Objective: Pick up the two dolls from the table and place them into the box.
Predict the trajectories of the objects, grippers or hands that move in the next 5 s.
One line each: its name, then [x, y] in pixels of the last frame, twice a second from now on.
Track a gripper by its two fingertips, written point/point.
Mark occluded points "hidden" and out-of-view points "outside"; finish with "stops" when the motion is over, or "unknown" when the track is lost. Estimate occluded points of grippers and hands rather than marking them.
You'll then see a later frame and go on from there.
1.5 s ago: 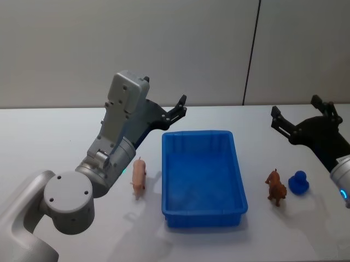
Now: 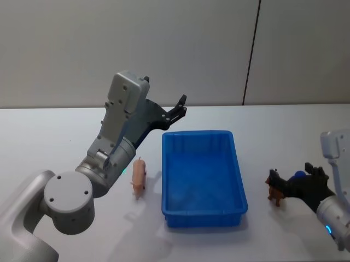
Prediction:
brown toy lion: [276, 188] [276, 188] [276, 188] [276, 184] [265, 181] [236, 186] [206, 190] [189, 192] [191, 190] stops
robot's right gripper: [273, 174]/[306, 167] [269, 189]/[300, 182] [269, 198]/[295, 191] [277, 195]/[288, 192] [276, 188]/[287, 184] [265, 170]/[275, 165] [237, 155]/[250, 145] [228, 162]/[253, 143] [250, 163]/[282, 146] [287, 170]/[321, 159] [297, 174]/[330, 167]

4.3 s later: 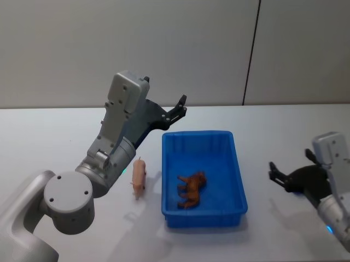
blue toy duck: [299, 183] [299, 183] [299, 183] [299, 183] [291, 172] [283, 162] [273, 153] [258, 148] [243, 142] [231, 146] [223, 165]
robot's right gripper: [272, 166]/[305, 153] [298, 173]/[331, 165] [291, 175]/[323, 170] [288, 176]/[313, 174] [289, 173]/[299, 172] [285, 159]/[291, 158] [266, 144]/[270, 143] [233, 134]/[236, 133] [226, 134]/[229, 132] [230, 132]/[233, 130] [218, 128]/[220, 127]

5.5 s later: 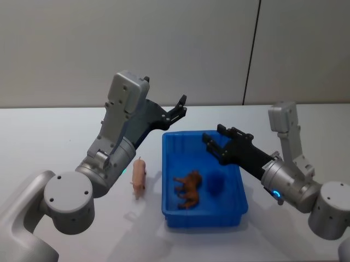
blue toy duck: [215, 183] [206, 162] stops
robot's left gripper: [146, 80]/[181, 97] [146, 80]/[181, 97] [146, 80]/[181, 97] [146, 80]/[181, 97] [139, 87]/[174, 102] [132, 105]/[166, 115] [128, 125]/[160, 134] [125, 141]/[156, 150] [125, 151]/[154, 160] [124, 158]/[153, 167] [122, 161]/[151, 170]
robot's right gripper: [207, 136]/[219, 129] [203, 141]/[226, 127] [222, 137]/[250, 124] [258, 136]/[289, 127] [277, 138]/[310, 132] [282, 139]/[316, 133] stops

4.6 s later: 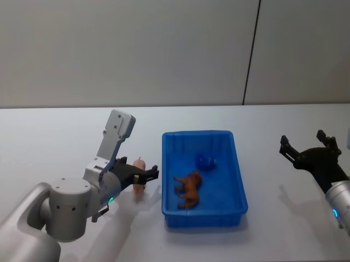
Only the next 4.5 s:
brown toy lion: [189, 189] [189, 189] [189, 189] [189, 189] [189, 189] [189, 189] [189, 189] [189, 189] [195, 193] [199, 195]
blue toy duck: [206, 161] [206, 161] [206, 161] [206, 161] [206, 161] [206, 161] [206, 161] [206, 161] [213, 158] [216, 157]
pink toy pig: [139, 177] [139, 177] [139, 177] [139, 176] [137, 172] [139, 160] [156, 135] [172, 109] [186, 148] [194, 166]
robot's left gripper: [124, 159]/[153, 168] [122, 162]/[150, 171] [122, 163]/[148, 172] [130, 165]/[144, 170] [132, 168]/[143, 171] [130, 152]/[141, 156] [140, 122]/[151, 127] [166, 103]/[176, 109] [189, 98]/[208, 112] [182, 90]/[208, 108]

